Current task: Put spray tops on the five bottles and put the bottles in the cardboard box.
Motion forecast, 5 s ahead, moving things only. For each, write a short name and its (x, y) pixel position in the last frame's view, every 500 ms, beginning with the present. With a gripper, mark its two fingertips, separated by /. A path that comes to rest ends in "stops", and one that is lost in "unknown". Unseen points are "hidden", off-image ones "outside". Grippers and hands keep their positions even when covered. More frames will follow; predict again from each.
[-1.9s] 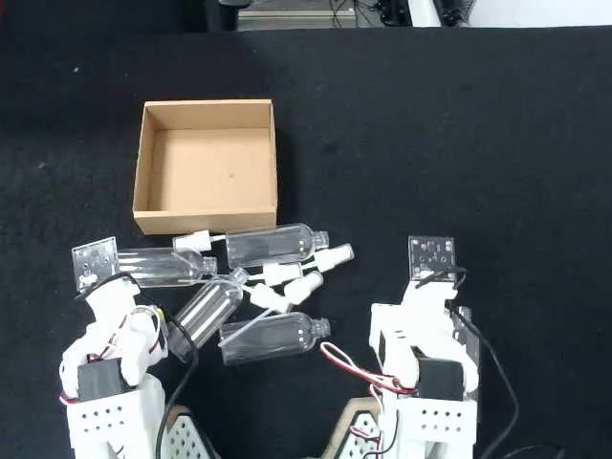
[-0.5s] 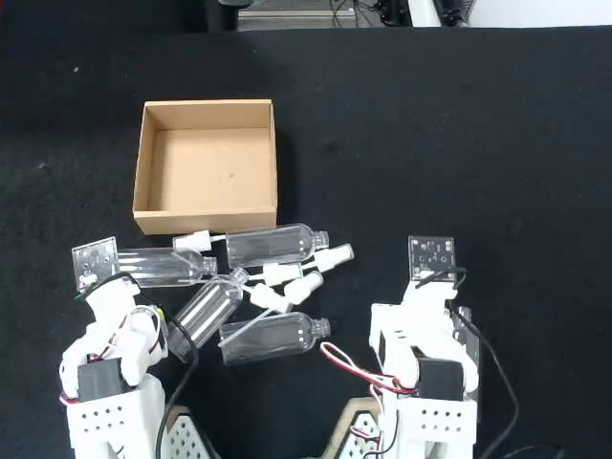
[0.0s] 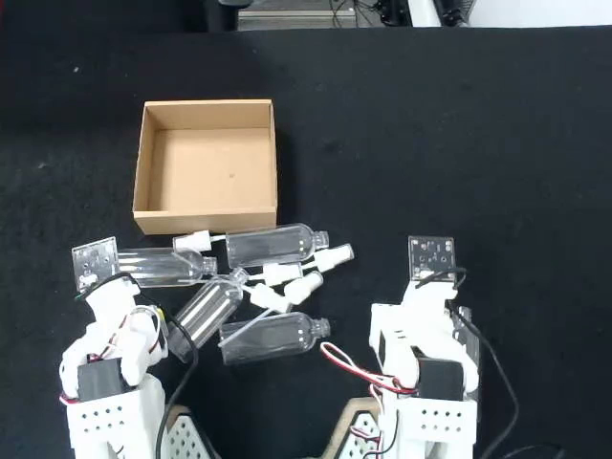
clear plastic bottle: (460, 360) (460, 360) hidden (460, 360) (460, 360) (458, 358) (441, 339) (346, 295) (360, 293) (373, 292) (382, 291)
left gripper: (129, 330)/(140, 328) (134, 329)/(144, 328) (124, 330)/(135, 327) (118, 327)/(129, 326) (117, 326)/(128, 326) (117, 326)/(128, 326) (117, 326)/(128, 326) (117, 326)/(128, 326) (134, 301)/(166, 303) (152, 275)/(205, 280) (189, 269)/(239, 285)
right gripper: (421, 318)/(410, 318) (421, 318)/(410, 318) (447, 235)/(416, 231) (500, 283)/(457, 283) (491, 332)/(443, 331) (483, 344)/(437, 352) (462, 331)/(422, 345) (363, 281)/(327, 302) (399, 276)/(362, 291) (435, 271)/(397, 281) (458, 289)/(422, 297)

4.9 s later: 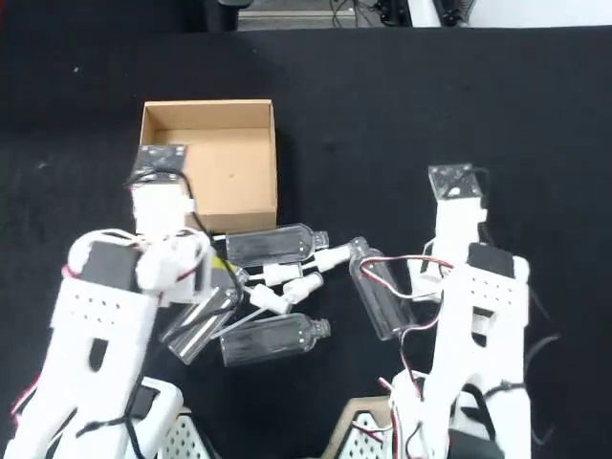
clear plastic bottle: (274, 339) (274, 339) (278, 341) (285, 341) (287, 342) (285, 345) (284, 348) (276, 358) (269, 361) (251, 349) (178, 306)
left gripper: (178, 258)/(236, 267) (231, 314)/(248, 356) (252, 337)/(264, 389) (257, 336)/(283, 382) (260, 337)/(289, 380) (259, 339)/(285, 381) (258, 341)/(281, 381) (251, 352)/(278, 394) (245, 358)/(273, 395) (231, 349)/(256, 376) (159, 311)/(192, 329)
right gripper: (459, 288)/(422, 296) (455, 296)/(422, 305) (453, 299)/(422, 309) (453, 299)/(422, 309) (452, 295)/(421, 306) (450, 289)/(419, 300) (448, 283)/(417, 295) (447, 280)/(416, 293) (443, 277)/(412, 291) (426, 274)/(397, 289) (372, 276)/(346, 294)

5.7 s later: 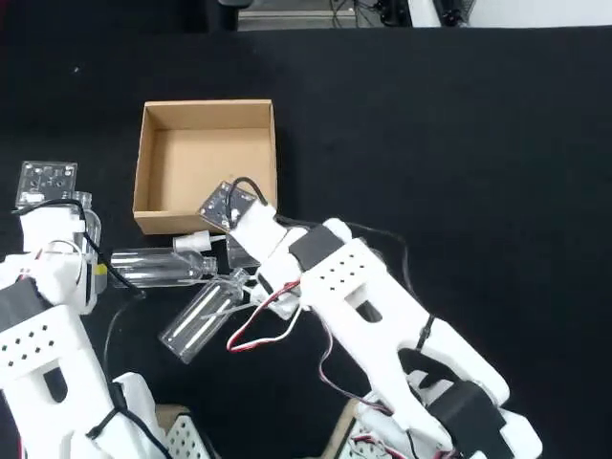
clear plastic bottle: (75, 247) (89, 243) (102, 239) (102, 239) (102, 239) (102, 239) (102, 239) (102, 239) (102, 239) (102, 239) (141, 231)
clear plastic bottle: (204, 317) (204, 317) (204, 317) (204, 317) (204, 317) (208, 333) (209, 337) (209, 337) (209, 337) (195, 328) (188, 324)
white spray top with tube: (276, 297) (276, 301) (275, 314) (276, 314) (277, 315) (278, 270) (285, 251) (307, 358) (307, 356) (301, 324) (313, 292)
white spray top with tube: (244, 287) (243, 288) (240, 293) (240, 293) (240, 293) (242, 304) (243, 307) (243, 307) (243, 307) (242, 300) (241, 299)
white spray top with tube: (254, 276) (254, 277) (254, 279) (254, 279) (254, 279) hidden hidden (271, 300) stops
left gripper: (59, 258)/(103, 264) (71, 252)/(114, 262) (81, 248)/(124, 260) (81, 248)/(124, 260) (81, 248)/(124, 260) (81, 248)/(124, 260) (81, 248)/(124, 260) (81, 248)/(124, 260) (81, 248)/(124, 260) (81, 248)/(124, 260) (118, 240)/(158, 260)
right gripper: (295, 278)/(274, 300) (308, 288)/(295, 313) (304, 288)/(298, 315) (302, 287)/(297, 310) (301, 292)/(301, 306) (309, 274)/(305, 286) (316, 264)/(311, 277) (327, 311)/(320, 337) (327, 336)/(328, 351) (324, 317)/(323, 330) (339, 291)/(337, 303)

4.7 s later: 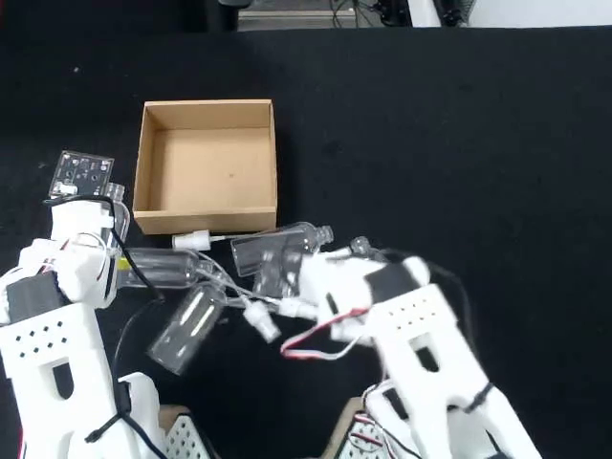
clear plastic bottle: (102, 239) (166, 226) (240, 278) (245, 287) (252, 291) (246, 294) (249, 290) (251, 288) (254, 290) (268, 301) (267, 286)
white spray top with tube: (298, 312) (323, 279) (380, 261) (413, 282) (395, 286) (394, 280) (389, 275) (364, 277) (334, 270) (330, 267) (333, 257)
left gripper: (81, 248)/(124, 260) (142, 235)/(180, 260) (225, 266)/(241, 307) (234, 271)/(245, 315) (241, 275)/(254, 320) (237, 278)/(248, 325) (239, 275)/(249, 322) (240, 272)/(251, 319) (243, 275)/(254, 320) (259, 285)/(267, 329) (257, 271)/(274, 312)
right gripper: (323, 310)/(321, 322) (350, 278)/(347, 291) (407, 262)/(403, 275) (440, 274)/(440, 287) (422, 278)/(423, 291) (425, 271)/(426, 285) (421, 268)/(422, 281) (394, 269)/(395, 282) (358, 260)/(358, 275) (350, 253)/(349, 270) (348, 246)/(341, 272)

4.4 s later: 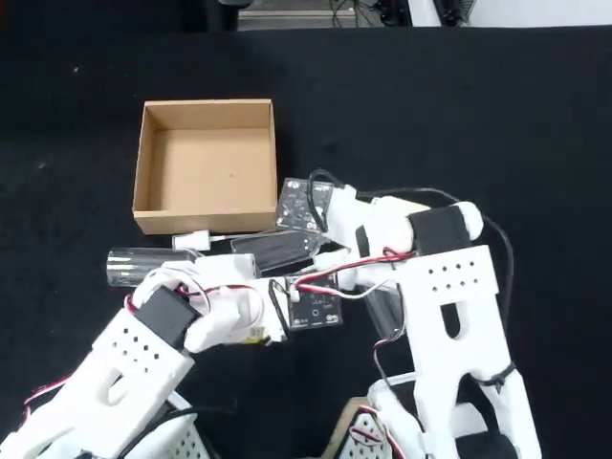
clear plastic bottle: (268, 304) (267, 289) (266, 274) (269, 255) (254, 223) (191, 183) (148, 165) (145, 168) (158, 174) (168, 180) (177, 185)
white spray top with tube: (330, 269) (332, 259) (334, 250) (355, 215) (348, 165) (262, 90) (183, 88) (139, 206) (120, 185) (135, 177) (149, 173)
left gripper: (259, 288)/(266, 332) (257, 274)/(272, 315) (256, 260)/(279, 299) (258, 242)/(292, 280) (238, 211)/(280, 240) (167, 176)/(226, 184) (119, 161)/(188, 150) (116, 166)/(186, 150) (134, 173)/(195, 163) (142, 180)/(201, 172) (151, 183)/(210, 179)
right gripper: (351, 254)/(350, 270) (348, 247)/(343, 271) (346, 240)/(335, 273) (400, 215)/(381, 248) (478, 205)/(447, 227) (475, 201)/(443, 220) (454, 199)/(424, 220) (438, 194)/(407, 217) (338, 191)/(313, 221) (215, 248)/(203, 279) (152, 253)/(146, 278)

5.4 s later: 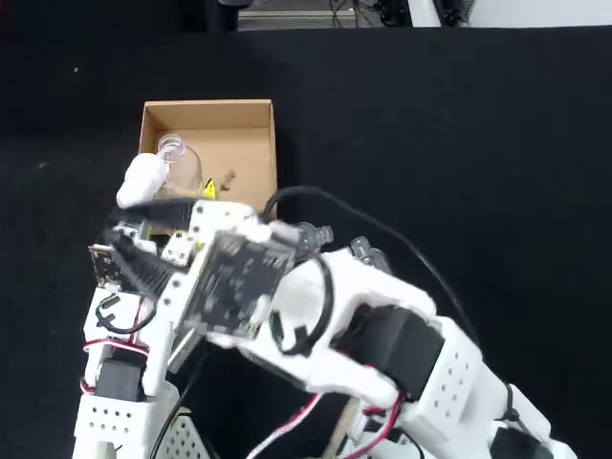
clear plastic bottle: (177, 185) (177, 185) (177, 185) (152, 184) (82, 192) (3, 203) hidden (1, 202) hidden hidden hidden
white spray top with tube: (149, 173) (162, 151) (171, 151) (145, 147) hidden hidden hidden hidden hidden hidden hidden
left gripper: (151, 183)/(210, 179) (151, 183)/(210, 179) (151, 183)/(210, 179) (129, 182)/(187, 177) (69, 188)/(108, 172) (0, 195)/(13, 164) (0, 189)/(4, 160) (0, 194)/(2, 166) (0, 210)/(0, 178) (0, 230)/(0, 194) (0, 234)/(0, 196)
right gripper: (108, 214)/(104, 232) (120, 167)/(112, 181) (125, 112)/(114, 126) (327, 136)/(302, 152) (396, 169)/(369, 180) (380, 199)/(360, 206) stops

